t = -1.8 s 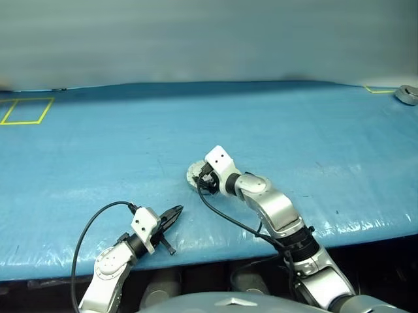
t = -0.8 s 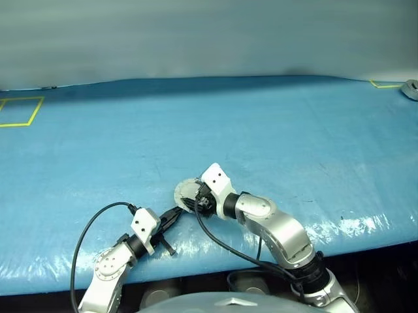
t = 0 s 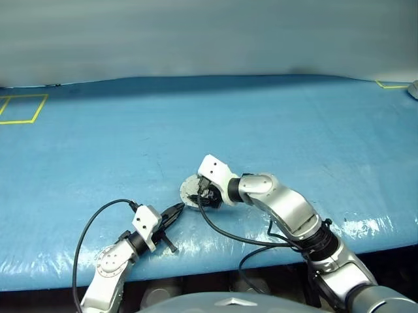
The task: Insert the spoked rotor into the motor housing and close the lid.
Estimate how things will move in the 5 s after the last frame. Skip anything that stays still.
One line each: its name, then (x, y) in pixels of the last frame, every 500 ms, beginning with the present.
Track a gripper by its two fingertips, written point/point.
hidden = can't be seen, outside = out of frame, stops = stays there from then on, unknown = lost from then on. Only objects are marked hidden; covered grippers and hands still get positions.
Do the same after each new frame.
round grey lid: (197, 190) (191, 186) (187, 183) (190, 180) stops
round grey motor housing: (197, 194) (192, 191) (188, 188) (190, 185) stops
left gripper: (183, 203)/(185, 205) (183, 203)/(185, 205) (183, 203)/(185, 205) (184, 203)/(186, 205) (185, 203)/(187, 206) (185, 204)/(187, 207) (185, 205)/(187, 208) (186, 206)/(187, 208) (186, 206)/(187, 208) (185, 202)/(186, 204) (179, 182)/(180, 184)
right gripper: (187, 197)/(201, 182) (182, 192)/(196, 178) (177, 186)/(193, 174) (179, 185)/(195, 173) (183, 188)/(195, 172) (184, 188)/(196, 172) (184, 187)/(196, 171) stops

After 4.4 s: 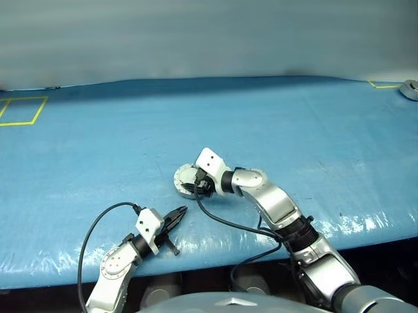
round grey lid: (191, 179) (191, 179) (191, 179) (192, 178) (194, 178) (195, 177) (194, 178) (193, 178) (192, 177) (189, 175) (185, 167)
round grey motor housing: (191, 183) (191, 183) (191, 183) (192, 183) (194, 183) (195, 183) (194, 183) (193, 183) (192, 182) (189, 180) (185, 172)
left gripper: (186, 206)/(187, 208) (180, 186)/(181, 188) (174, 166)/(175, 168) (179, 173)/(180, 175) (181, 175)/(182, 178) (181, 176)/(183, 179) (181, 176)/(181, 178) (180, 176)/(181, 179) (178, 175)/(179, 179) (176, 172)/(177, 180) (174, 165)/(174, 179)
right gripper: (182, 185)/(195, 170) (181, 185)/(195, 170) (181, 185)/(195, 170) (191, 183)/(207, 171) (203, 179)/(221, 173) (211, 178)/(222, 178) (209, 175)/(212, 182) (203, 174)/(207, 185) (200, 175)/(204, 187) (199, 174)/(202, 186) (196, 165)/(199, 178)

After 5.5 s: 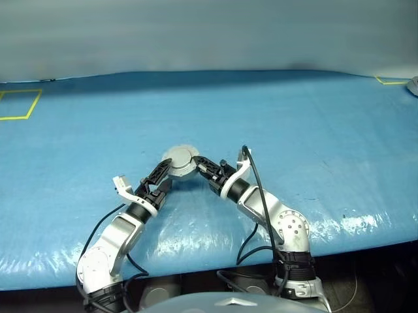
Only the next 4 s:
round grey lid: (181, 158) (172, 162) (164, 155) (167, 134) (171, 131) (167, 138) (171, 137) stops
round grey motor housing: (181, 164) (172, 166) (164, 158) (167, 138) (171, 134) (167, 141) (171, 141) stops
left gripper: (171, 158)/(172, 178) (173, 155)/(173, 175) (168, 145)/(167, 162) (172, 125)/(170, 140) (176, 121)/(174, 135) (147, 165)/(162, 164) (155, 176)/(177, 186) (158, 178)/(181, 193) (158, 181)/(180, 196)
right gripper: (193, 156)/(196, 170) (185, 160)/(189, 173) (193, 183)/(206, 177) (202, 194)/(223, 177) (202, 192)/(225, 176) (200, 196)/(222, 180) (204, 197)/(225, 181) stops

